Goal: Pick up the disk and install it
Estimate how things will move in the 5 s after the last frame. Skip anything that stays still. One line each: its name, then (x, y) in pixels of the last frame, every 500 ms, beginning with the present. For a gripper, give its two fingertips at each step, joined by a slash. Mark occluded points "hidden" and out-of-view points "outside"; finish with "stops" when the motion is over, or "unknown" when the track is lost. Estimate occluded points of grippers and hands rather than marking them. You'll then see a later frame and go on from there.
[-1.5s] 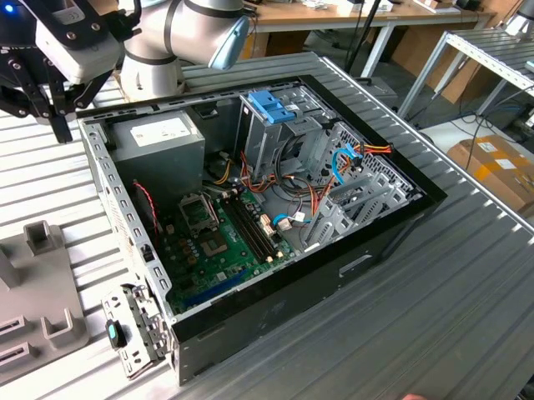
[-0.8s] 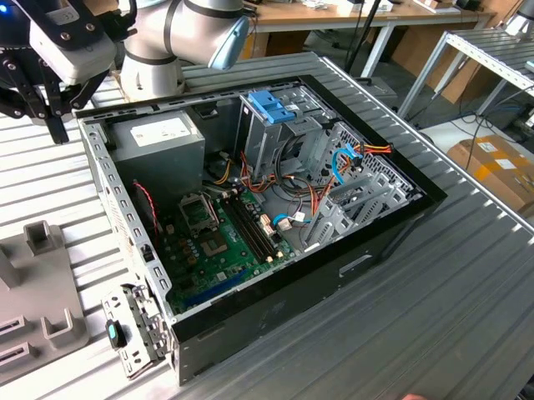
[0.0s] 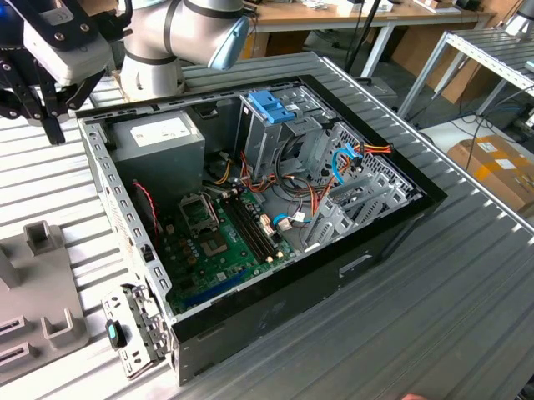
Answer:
gripper: (60, 142)/(59, 142) (56, 143)/(55, 143) (51, 144)/(50, 144) (48, 145)/(48, 145) (44, 146)/(44, 146) (41, 147)/(40, 147) (36, 147)/(36, 148) (33, 148)/(33, 148) (26, 150)/(26, 150) (19, 151)/(18, 152) (14, 153)/(13, 153)

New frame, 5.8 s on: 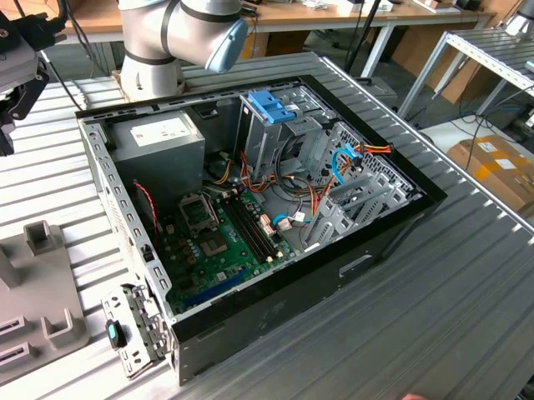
gripper: (8, 154)/(7, 154) (7, 154)/(7, 154) (7, 154)/(7, 154) (5, 155)/(5, 155) outside outside outside outside outside outside outside

